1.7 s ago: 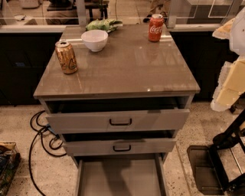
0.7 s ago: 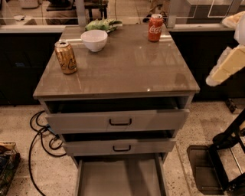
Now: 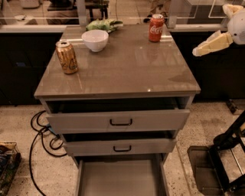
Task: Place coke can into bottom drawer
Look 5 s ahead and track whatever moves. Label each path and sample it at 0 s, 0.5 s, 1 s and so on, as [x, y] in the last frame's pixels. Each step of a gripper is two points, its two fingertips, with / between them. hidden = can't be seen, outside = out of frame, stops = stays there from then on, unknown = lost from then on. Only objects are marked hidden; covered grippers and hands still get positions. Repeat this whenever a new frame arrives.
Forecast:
robot gripper: [194, 52]/[224, 7] [178, 48]/[205, 11] [167, 44]/[193, 13] [159, 42]/[184, 13] [152, 39]/[176, 14] [148, 32]/[174, 13] [144, 26]/[172, 12] [140, 22]/[170, 12] [137, 23]/[167, 14] [133, 23]/[163, 16] [134, 24]/[159, 18]

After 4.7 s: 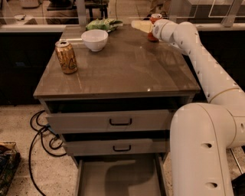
red coke can: [155, 28] [151, 28] [147, 28] [144, 28] [143, 28] [145, 24] [151, 20] [157, 23] [162, 29] [160, 34] [159, 47]
robot gripper: [132, 24]/[162, 16] [135, 24]/[158, 18] [137, 25]/[153, 20] [138, 25]/[149, 21] [137, 25]/[148, 21] [140, 22]/[150, 17] [145, 18]/[155, 13] [150, 21]/[161, 15] [154, 28]/[166, 19] [153, 32]/[166, 24] [153, 46]/[165, 37]

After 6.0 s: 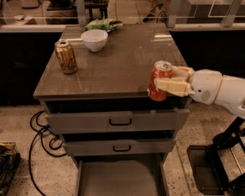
red coke can: [160, 81] [159, 98] [159, 104] [145, 109] [134, 114] [136, 127] [135, 137] [131, 144] [125, 146] [120, 155] [117, 158]
robot gripper: [156, 83]/[165, 69] [156, 102]/[164, 85] [156, 109]/[164, 91] [142, 113]/[147, 96] [131, 118]/[137, 103] [135, 132]/[139, 114] [134, 142]/[137, 123] [129, 150]/[133, 131] [122, 151]/[127, 134] [117, 160]/[121, 144] [115, 163]/[119, 147]

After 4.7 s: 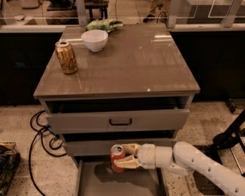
red coke can: [118, 158] [117, 158] [114, 161] [111, 165] [110, 169] [109, 171] [108, 173] [110, 172] [113, 172] [112, 173] [110, 173]
robot gripper: [115, 163]/[119, 147] [114, 162]/[119, 147] [111, 165]/[116, 150] [108, 169]/[112, 154] [107, 173]/[111, 158] [106, 176]/[110, 161] [105, 177]/[109, 163] [107, 178]/[112, 164] [111, 177]/[114, 163] [109, 178]/[112, 165] [107, 179]/[111, 166]

